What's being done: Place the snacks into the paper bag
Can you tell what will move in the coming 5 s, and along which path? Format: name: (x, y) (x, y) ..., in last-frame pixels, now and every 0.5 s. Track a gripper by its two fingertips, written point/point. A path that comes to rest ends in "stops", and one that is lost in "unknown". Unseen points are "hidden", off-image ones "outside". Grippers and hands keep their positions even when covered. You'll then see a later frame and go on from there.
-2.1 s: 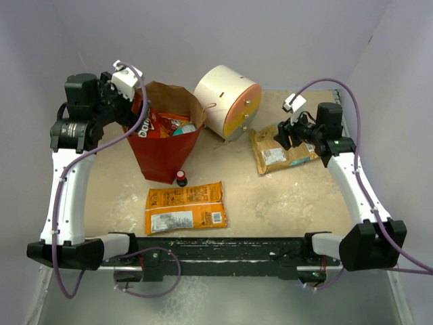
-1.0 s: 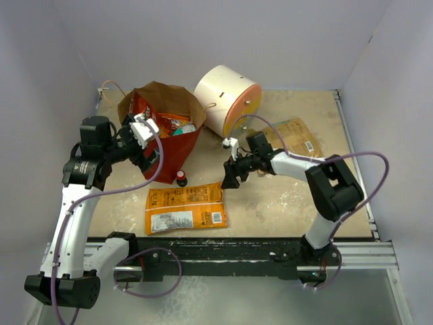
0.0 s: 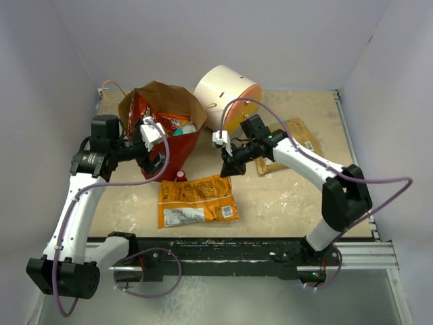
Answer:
orange snack bag: (198, 201) (218, 192) (235, 178) (239, 176) (238, 177) (236, 177) (219, 144) (201, 106) (173, 73) (177, 77) (168, 110)
robot's left gripper: (159, 139)/(170, 161) (185, 146)/(189, 170) (208, 140)/(206, 166) (234, 145)/(229, 169) (238, 156)/(235, 166) (237, 161)/(237, 161) (230, 151)/(230, 151) (202, 92)/(202, 92) (160, 37)/(160, 37) (175, 47)/(175, 47) (165, 90)/(168, 92)
robot's right gripper: (221, 176)/(221, 176) (229, 167)/(229, 167) (232, 155)/(232, 154) (233, 154)/(233, 154) (235, 155)/(235, 155) (235, 154)/(235, 153) (255, 148)/(259, 129) (278, 135)/(288, 116) (277, 137)/(287, 119) (277, 140)/(287, 122) (275, 143)/(285, 125)

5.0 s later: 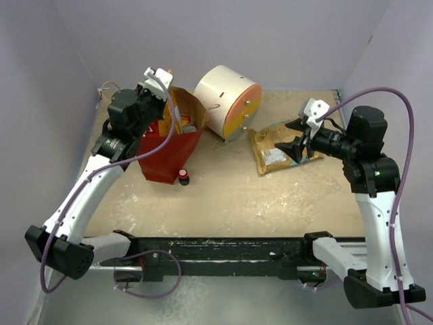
orange snack bag: (167, 112) (151, 123) (146, 121) (148, 121) (153, 124) (158, 127) stops
robot's left gripper: (163, 90)/(167, 92) (148, 79)/(165, 88) (105, 89)/(126, 98) (124, 106)/(132, 109) (145, 113)/(146, 114) (159, 123)/(164, 126) (153, 117)/(166, 125) (142, 96)/(162, 111) (143, 104)/(163, 119) (145, 107)/(165, 122) (146, 108)/(166, 124)
robot's right gripper: (275, 143)/(285, 124) (275, 145)/(286, 126) (274, 149)/(285, 129) (274, 149)/(284, 130) (272, 150)/(281, 131) (271, 150)/(281, 132) (274, 147)/(286, 133) (291, 140)/(307, 132) (309, 137)/(325, 134) (312, 153)/(325, 152) (310, 155)/(314, 155)

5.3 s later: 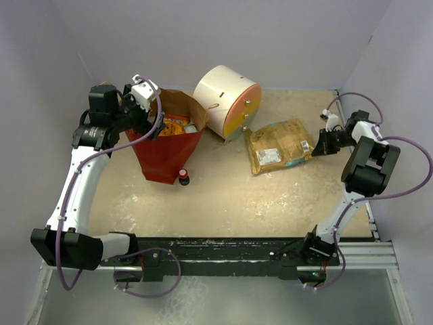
orange snack bag: (158, 126) (158, 126) (151, 117) (149, 115) (147, 116) (147, 116) (148, 117) (152, 122) stops
gold and teal snack bag: (279, 146) (291, 135) (267, 139) (275, 122) (259, 141) (261, 141) (241, 119) (193, 76) (173, 80) (172, 85) (177, 91)
robot's left gripper: (147, 108)/(166, 124) (163, 111)/(179, 130) (212, 114)/(220, 139) (246, 110)/(252, 137) (265, 118)/(268, 135) (264, 123)/(264, 123) (236, 106)/(236, 106) (170, 61)/(170, 61) (156, 65)/(156, 65) (159, 68)/(159, 68) (167, 80)/(167, 80)
robot's right gripper: (311, 154)/(312, 154) (305, 133)/(305, 133) (277, 119)/(277, 119) (273, 110)/(273, 110) (269, 114)/(270, 114) (268, 118)/(270, 115) (270, 127)/(278, 109) (276, 128)/(286, 108) (276, 130)/(286, 110) stops

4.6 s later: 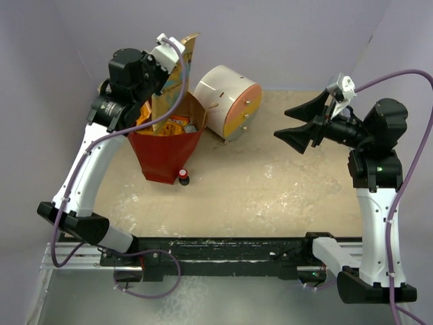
gold and teal snack bag: (172, 87) (176, 95) (175, 106) (179, 106) (183, 107) (184, 112) (183, 112) (180, 112) (175, 114) (173, 120) (173, 122)
robot's left gripper: (162, 68)/(162, 68) (166, 89)/(166, 89) (168, 117)/(168, 117) (172, 112)/(172, 112) (169, 116)/(169, 116) (172, 128)/(174, 129) (161, 127)/(175, 133) (165, 97)/(185, 111) (169, 106)/(172, 108) (160, 126)/(162, 127) (153, 128)/(165, 136)

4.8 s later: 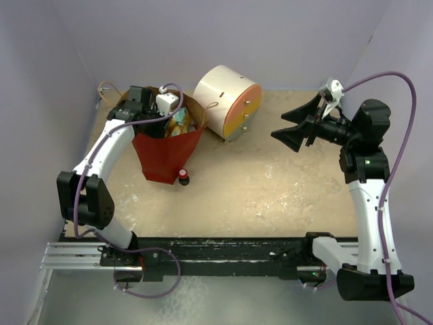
gold and teal snack bag: (175, 123) (171, 121) (168, 119) (166, 118) (170, 121) (168, 121) (165, 119) stops
robot's left gripper: (157, 132)/(164, 137) (148, 116)/(166, 128) (145, 98)/(165, 110) (155, 104)/(167, 112) (153, 127)/(163, 131) (150, 125)/(165, 130) (137, 106)/(157, 114) (116, 101)/(142, 109) (94, 104)/(126, 111) (98, 116)/(129, 124) (95, 117)/(126, 124)
robot's right gripper: (272, 131)/(281, 115) (272, 131)/(281, 115) (271, 130)/(280, 114) (271, 130)/(280, 114) (271, 132)/(280, 117) (271, 132)/(280, 116) (276, 126)/(292, 115) (289, 122)/(314, 115) (304, 123)/(334, 116) stops

